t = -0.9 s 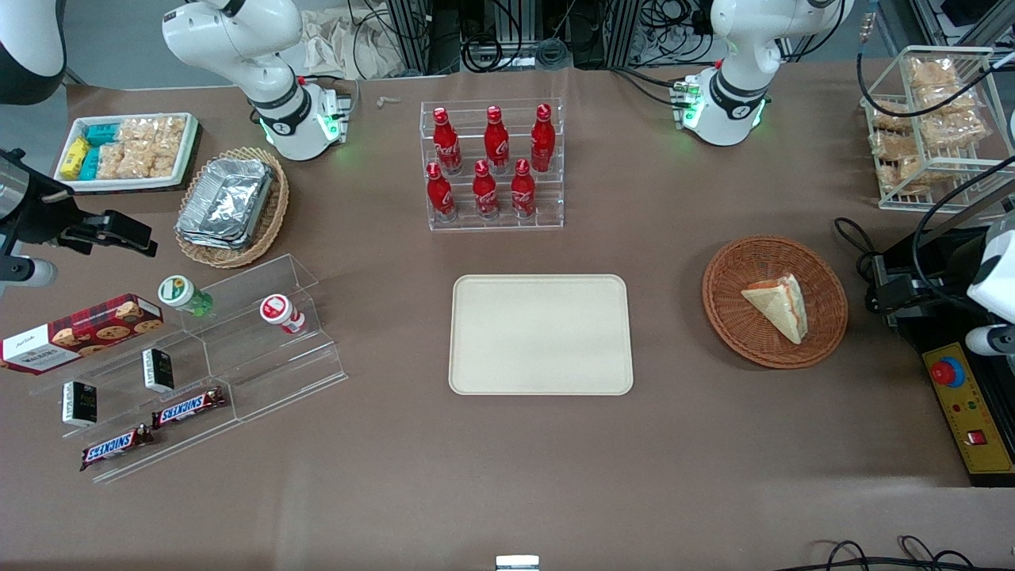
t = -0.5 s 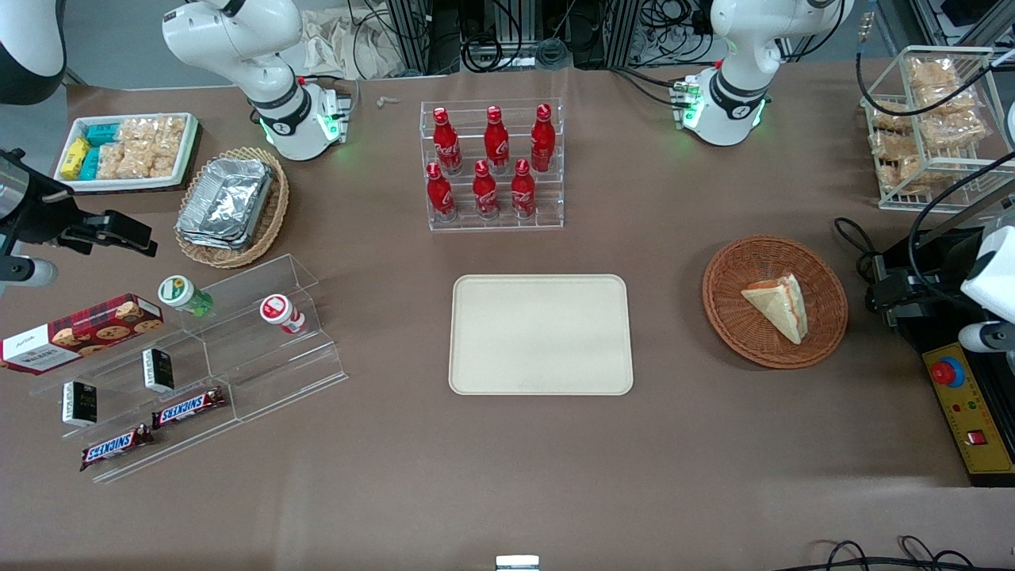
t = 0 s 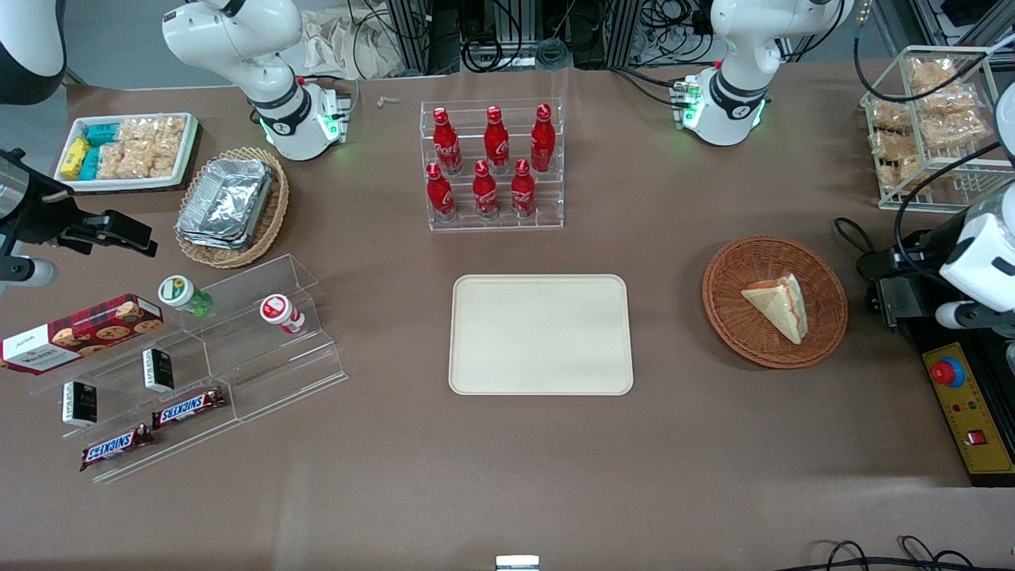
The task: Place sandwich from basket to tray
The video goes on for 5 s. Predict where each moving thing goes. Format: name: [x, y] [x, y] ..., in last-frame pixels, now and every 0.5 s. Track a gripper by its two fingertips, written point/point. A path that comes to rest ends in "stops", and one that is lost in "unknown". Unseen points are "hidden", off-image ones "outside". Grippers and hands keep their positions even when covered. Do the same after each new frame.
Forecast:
triangular sandwich: [779, 305] [779, 305] [779, 305] [779, 305] [783, 304] [793, 303] [803, 300] [755, 301] [673, 311] [634, 322] [614, 335]
gripper: [866, 278]/[932, 273] [831, 273]/[883, 261] [791, 286]/[832, 265] [776, 301]/[809, 275] [775, 301]/[797, 282] [793, 292]/[803, 284] [822, 285]/[829, 279] [764, 283]/[773, 280] [669, 296]/[677, 295] [615, 322]/[623, 321] [605, 327]/[614, 325]

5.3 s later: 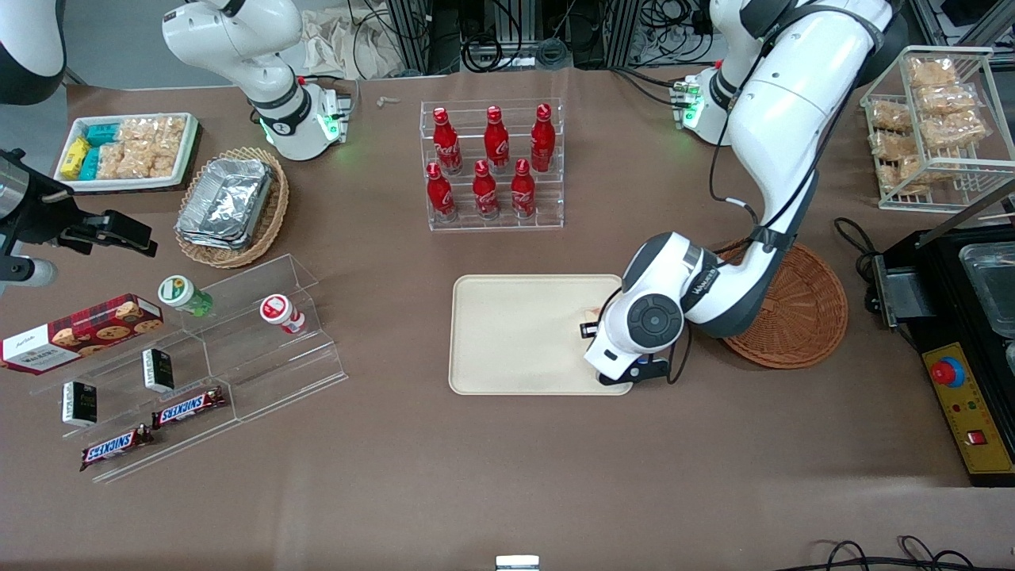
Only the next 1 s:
gripper: [597, 330]/[625, 325] [650, 337]/[698, 324] [765, 314]/[822, 306]

